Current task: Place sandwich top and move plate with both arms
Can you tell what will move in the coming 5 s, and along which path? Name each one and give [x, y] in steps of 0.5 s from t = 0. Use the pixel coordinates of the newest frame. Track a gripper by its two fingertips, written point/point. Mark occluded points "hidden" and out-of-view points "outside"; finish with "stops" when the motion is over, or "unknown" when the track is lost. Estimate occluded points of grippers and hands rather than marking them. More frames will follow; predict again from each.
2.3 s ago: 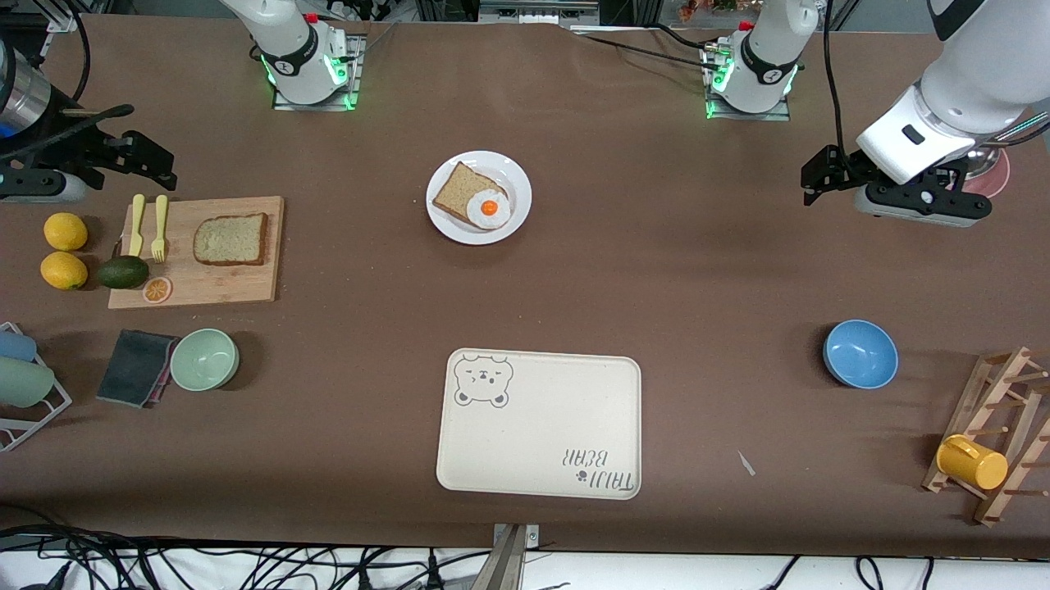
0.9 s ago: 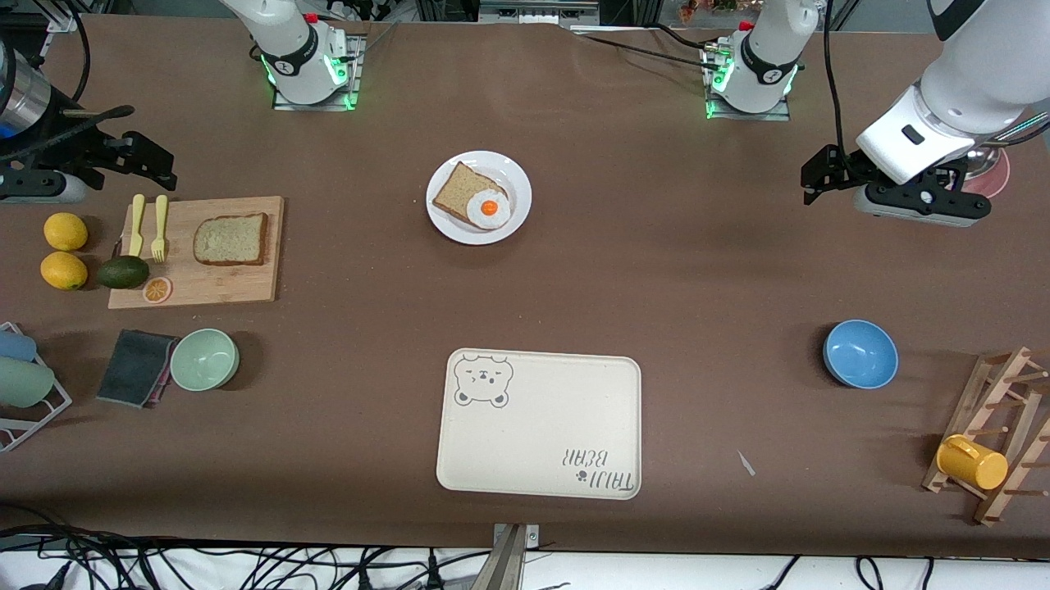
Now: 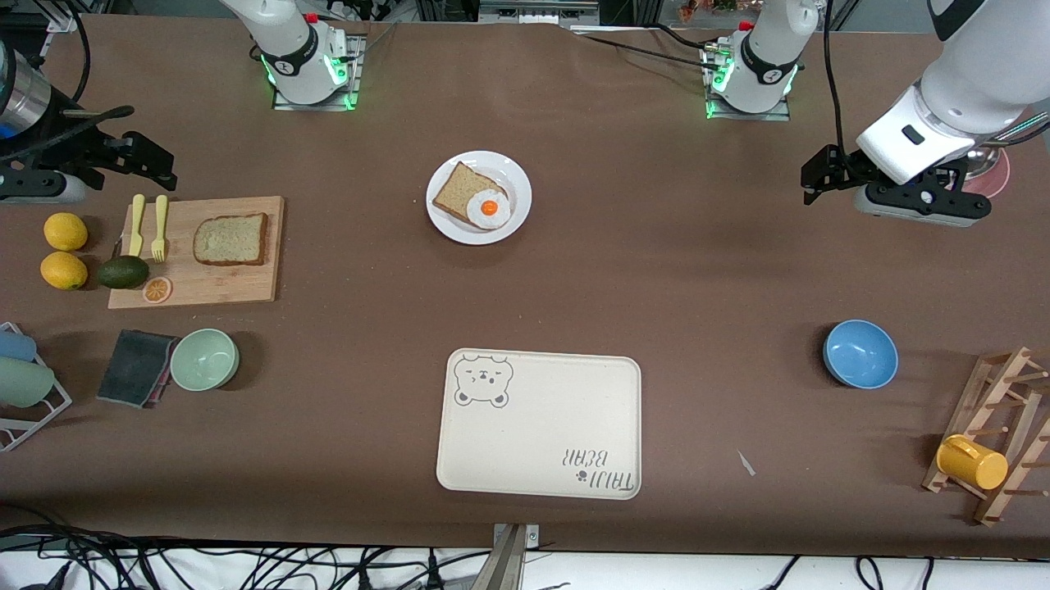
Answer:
robot's right gripper: [106, 183]/[172, 184] [106, 183]/[172, 184] [107, 184]/[173, 184] [113, 188]/[178, 189] [181, 223]/[244, 218] [210, 240]/[267, 243] [226, 243]/[275, 246] [230, 242]/[274, 245] [240, 243]/[274, 246] [247, 243]/[266, 245] [255, 244]/[257, 244]

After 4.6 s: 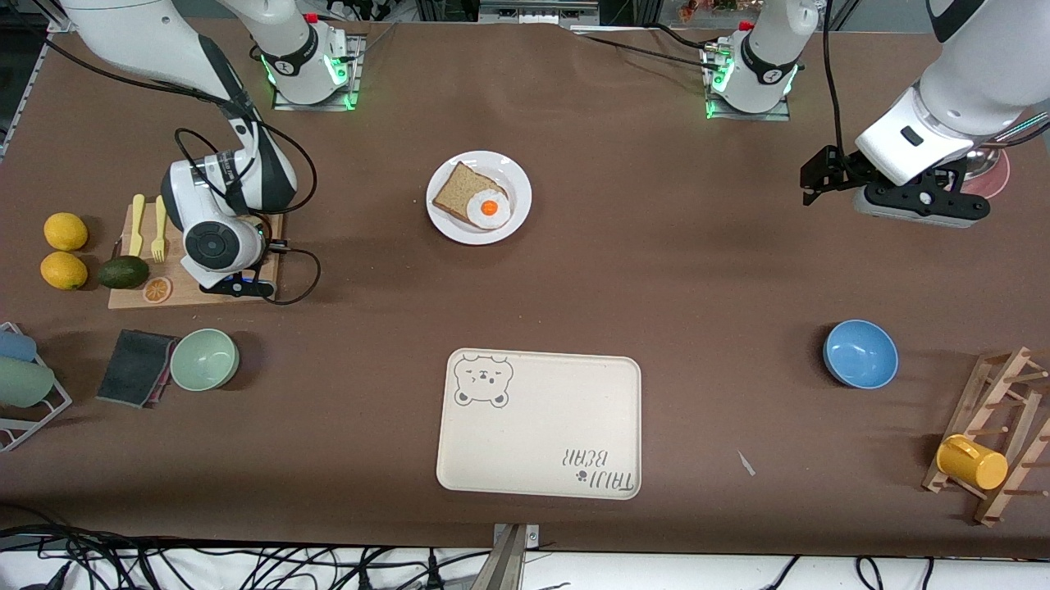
top bread slice: hidden hidden hidden hidden [346, 211] [412, 195] [455, 191] [465, 193] [469, 195] hidden hidden
robot's right gripper: [247, 243]/[266, 244] [255, 244]/[257, 244] [248, 242]/[250, 242] [260, 229]/[263, 229] [339, 205]/[342, 205] [435, 175]/[437, 175] [474, 182]/[476, 182] [495, 185]/[497, 185] [489, 188]/[505, 189] [484, 192]/[527, 194] [458, 197]/[504, 198]

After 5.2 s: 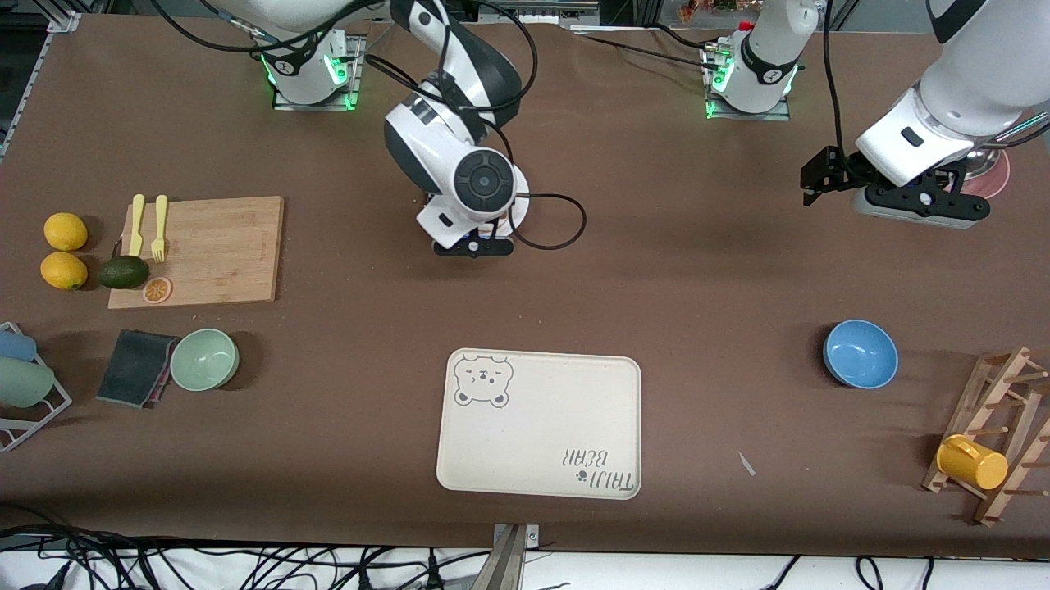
robot's left gripper: [807, 199]/[871, 209] [807, 199]/[870, 209] [775, 200]/[836, 213] [763, 200]/[823, 215] [760, 199]/[819, 214] [727, 191]/[780, 208] [694, 198]/[740, 216] [641, 230]/[681, 246] [587, 245]/[617, 264] [563, 231]/[591, 252] [540, 218]/[566, 234]
robot's right gripper: [441, 198]/[490, 199] [372, 208]/[426, 210] [224, 204]/[286, 205] [122, 188]/[186, 189] [112, 190]/[177, 191] [121, 191]/[184, 192] stops

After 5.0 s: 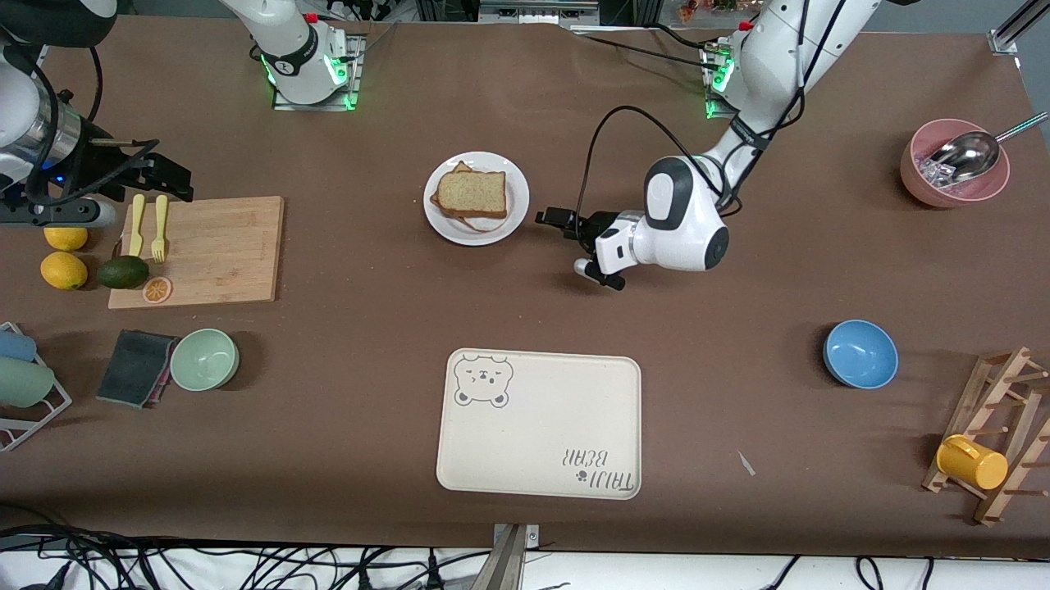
top bread slice: [472, 193] [472, 193] [472, 193] [472, 194] [469, 211] [466, 228] [485, 292] [520, 354] [546, 402] [539, 418] [535, 412]
white plate: [477, 197] [477, 197] [477, 197] [477, 198] [473, 215] [468, 232] [485, 296] [521, 358] [546, 405] [539, 421] [535, 415]
bread slice with fried egg: [469, 195] [469, 195] [469, 195] [469, 196] [464, 213] [460, 229] [475, 294] [511, 357] [534, 405] [527, 421] [525, 415]
robot's left gripper: [538, 218]/[564, 233] [523, 200]/[543, 215] [515, 197]/[528, 210] [518, 204]/[521, 207] [518, 206]/[519, 207] [515, 228]/[516, 229] [535, 287]/[535, 287] [576, 348]/[577, 348] [593, 385]/[593, 385] [582, 399]/[583, 399] [579, 396]/[581, 395]

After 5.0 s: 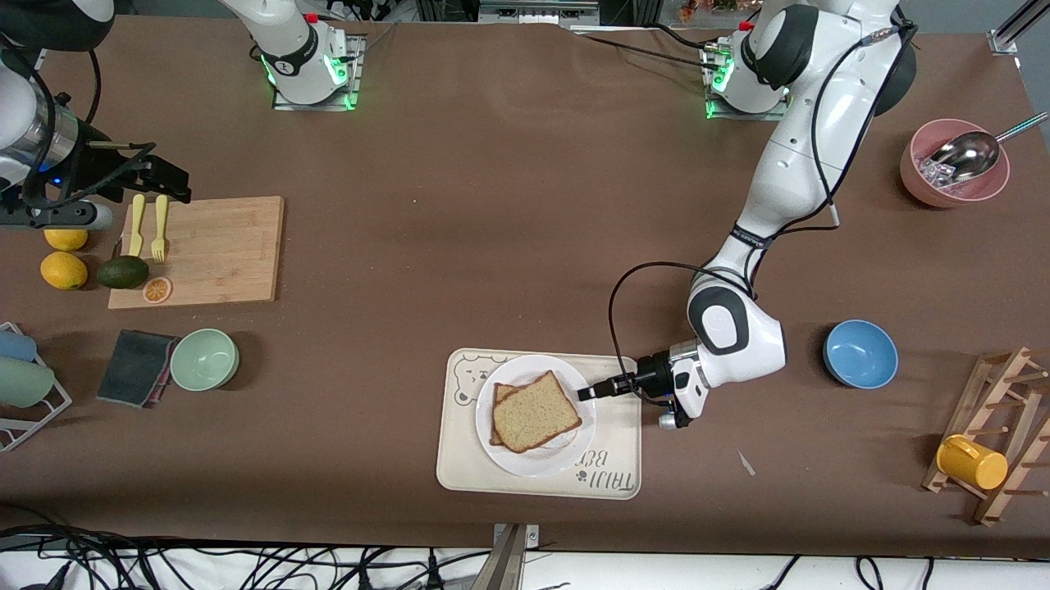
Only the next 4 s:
robot's left gripper: [579, 395]/[582, 395] [585, 389]/[603, 389] [639, 372]/[663, 383] [685, 351]/[726, 371] [749, 305]/[803, 327] [798, 248]/[865, 266] [848, 194]/[918, 201] [835, 191]/[901, 198] [830, 202]/[895, 209]

